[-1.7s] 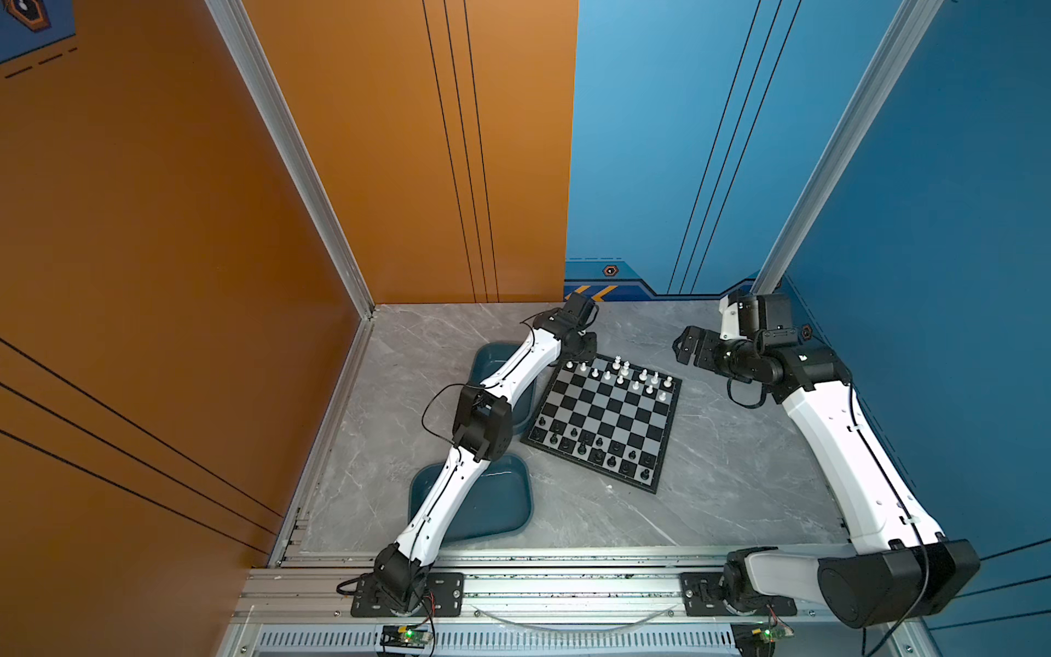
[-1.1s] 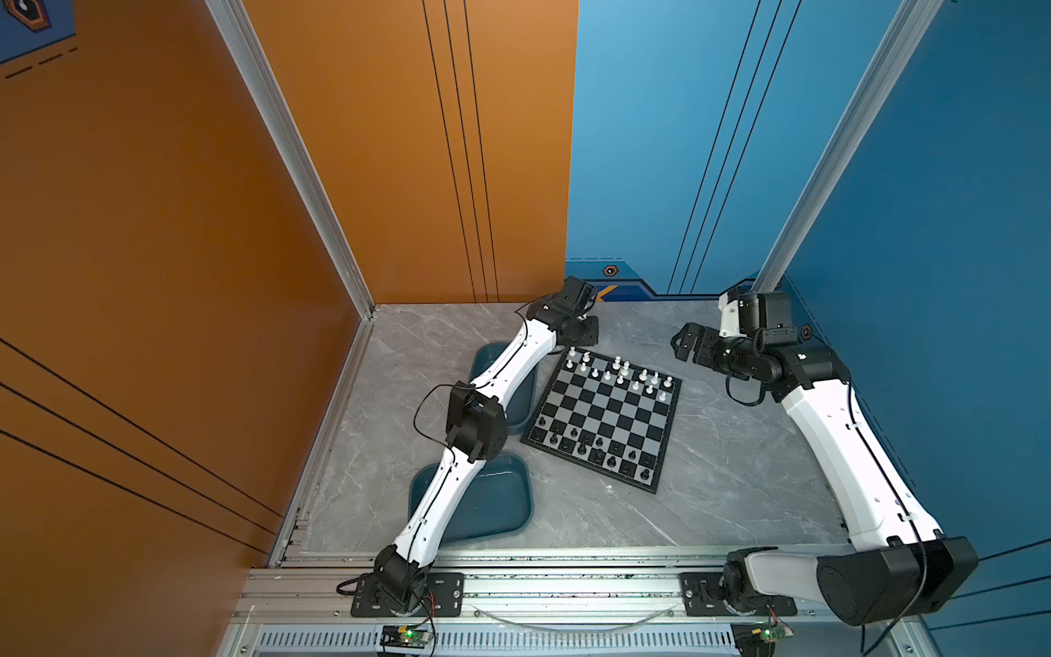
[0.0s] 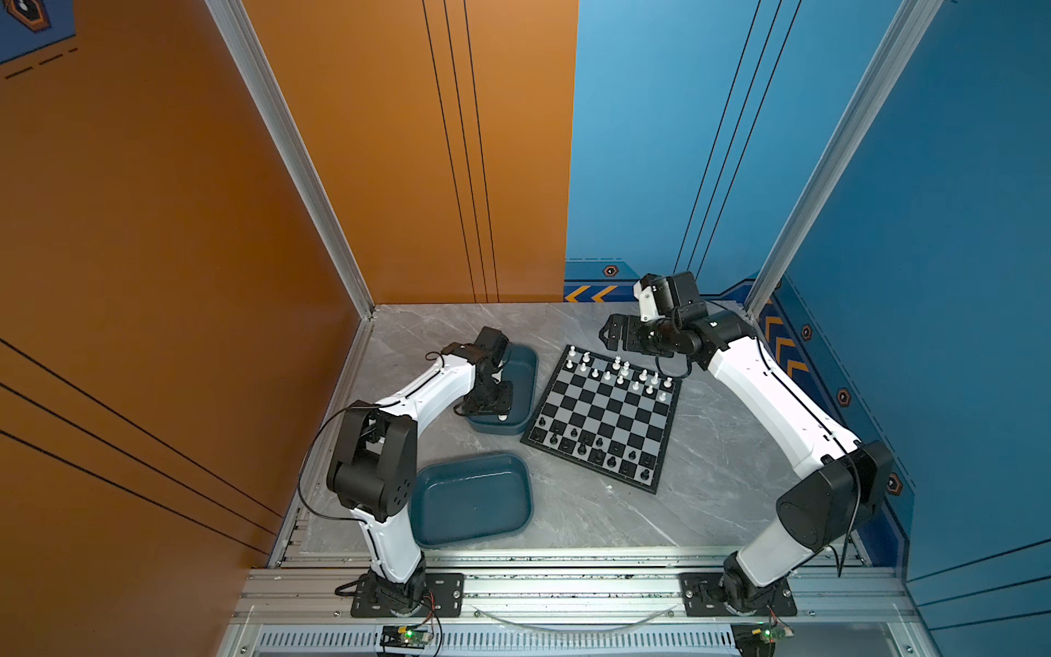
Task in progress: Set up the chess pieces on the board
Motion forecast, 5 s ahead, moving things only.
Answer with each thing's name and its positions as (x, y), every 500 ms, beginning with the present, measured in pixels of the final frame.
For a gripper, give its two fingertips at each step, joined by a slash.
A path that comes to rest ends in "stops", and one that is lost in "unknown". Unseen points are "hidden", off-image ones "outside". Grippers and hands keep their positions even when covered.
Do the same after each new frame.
robot's left gripper: (491, 413)/(507, 412) (497, 417)/(508, 416) (499, 414)/(508, 413) (502, 413)/(504, 413) (522, 358)/(525, 358) (579, 351)/(581, 351) (600, 361)/(602, 361) stops
robot's right gripper: (601, 334)/(639, 340) (609, 332)/(649, 338) (612, 335)/(652, 342) (613, 339)/(654, 345) (622, 339)/(663, 346) (657, 341)/(700, 351) (672, 346)/(714, 359) stops

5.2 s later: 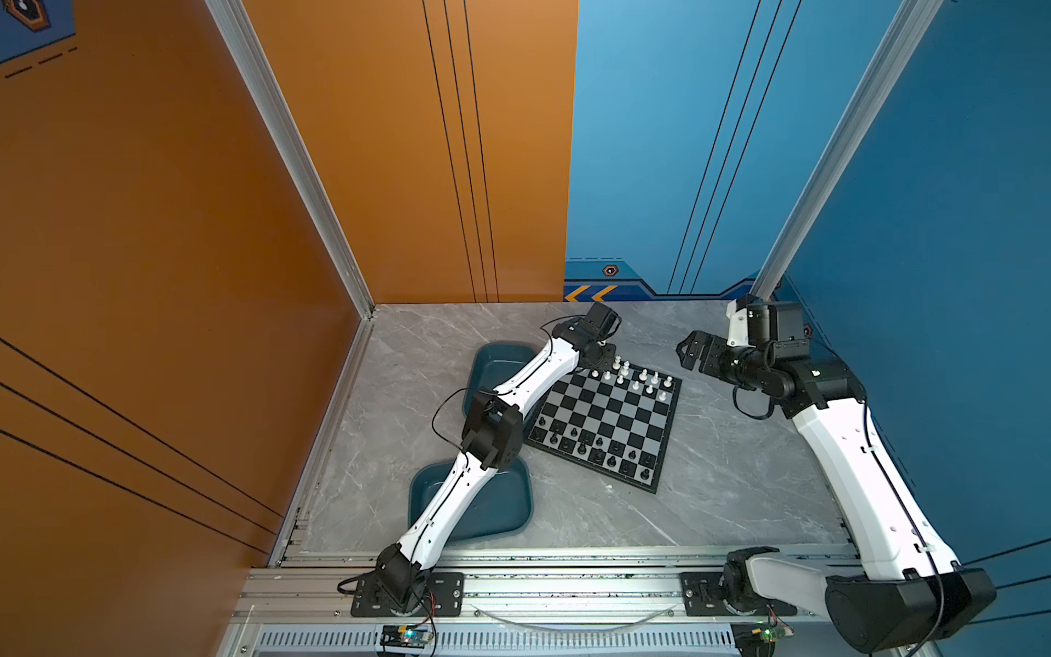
robot's left gripper: (600, 361)/(603, 362) (599, 360)/(605, 361) (597, 358)/(608, 360) (593, 339)/(609, 342) (586, 347)/(602, 350) (584, 347)/(604, 352) (408, 335)/(452, 328) (392, 411)/(431, 403) (412, 402)/(449, 398) stops
robot's right gripper: (678, 348)/(720, 363) (681, 348)/(723, 363) (680, 348)/(721, 363) (674, 341)/(714, 356) (663, 336)/(702, 350) (661, 342)/(701, 353) (693, 374)/(736, 387) (694, 387)/(736, 395) (686, 394)/(726, 401) stops

